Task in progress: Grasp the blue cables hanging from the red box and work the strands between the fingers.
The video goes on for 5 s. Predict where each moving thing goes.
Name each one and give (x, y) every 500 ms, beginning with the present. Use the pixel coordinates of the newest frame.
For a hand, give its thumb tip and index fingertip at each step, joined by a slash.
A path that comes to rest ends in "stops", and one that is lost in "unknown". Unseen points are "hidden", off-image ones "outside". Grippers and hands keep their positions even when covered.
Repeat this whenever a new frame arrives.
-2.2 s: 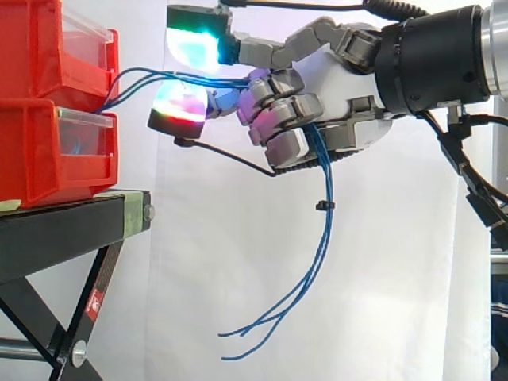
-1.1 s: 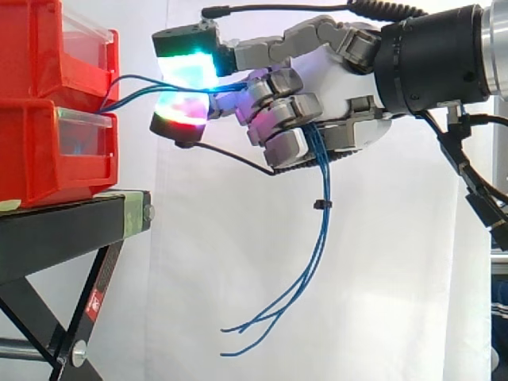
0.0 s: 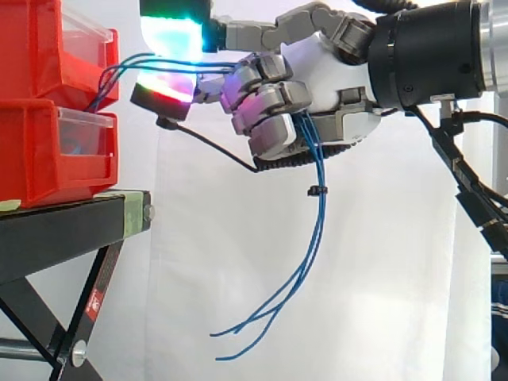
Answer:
blue cable bundle: (313, 137) (310, 133) (310, 133) (308, 131) (307, 129) (306, 127) (304, 125) (302, 122) (299, 119) (291, 128) (288, 137)
five-fingered robot hand: (170, 52)/(171, 67) (167, 45)/(168, 61) (165, 34)/(173, 53) (166, 32)/(174, 51) (167, 30)/(174, 49) (168, 27)/(175, 46) (167, 21)/(175, 40) (165, 16)/(175, 35) (160, 10)/(170, 29) (147, 17)/(157, 37) (143, 25)/(152, 45)

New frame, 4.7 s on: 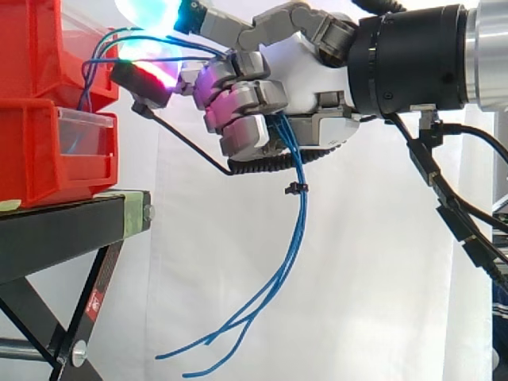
five-fingered robot hand: (144, 24)/(154, 44) (142, 25)/(150, 45) (136, 21)/(145, 41) (137, 18)/(143, 38) (139, 19)/(148, 37) (139, 20)/(148, 38) (138, 21)/(148, 39) (137, 24)/(145, 41) (144, 16)/(151, 35) (142, 26)/(143, 37) (139, 38)/(137, 44)

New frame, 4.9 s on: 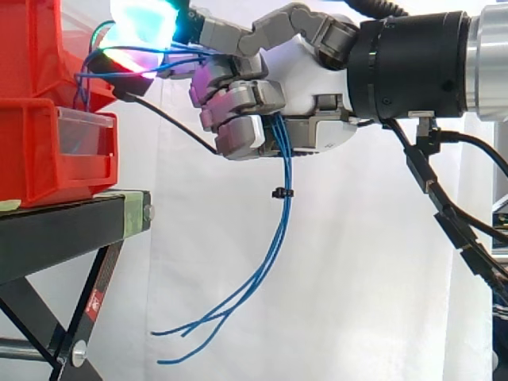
blue cable bundle: (282, 138) (284, 138) (285, 138) (285, 138) (279, 150) (259, 146) (233, 125) (224, 119) (220, 115) (203, 180) (214, 216)
five-fingered robot hand: (139, 37)/(136, 43) (138, 43)/(140, 48) (145, 25)/(150, 40) (147, 18)/(154, 37) (136, 30)/(147, 48) (114, 25)/(126, 39) (88, 4)/(99, 10) (73, 0)/(87, 3) (62, 0)/(79, 1) (21, 26)/(43, 46) (17, 67)/(43, 90)

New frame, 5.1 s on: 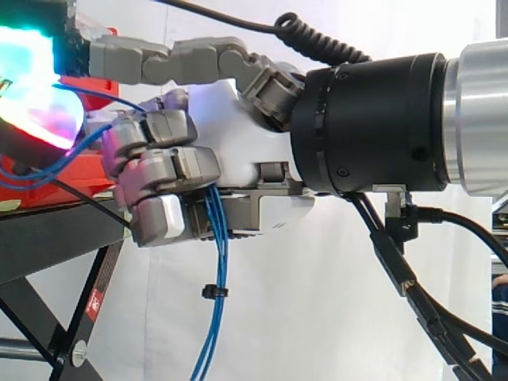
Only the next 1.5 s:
five-fingered robot hand: (19, 75)/(46, 97) (24, 87)/(51, 105) stops

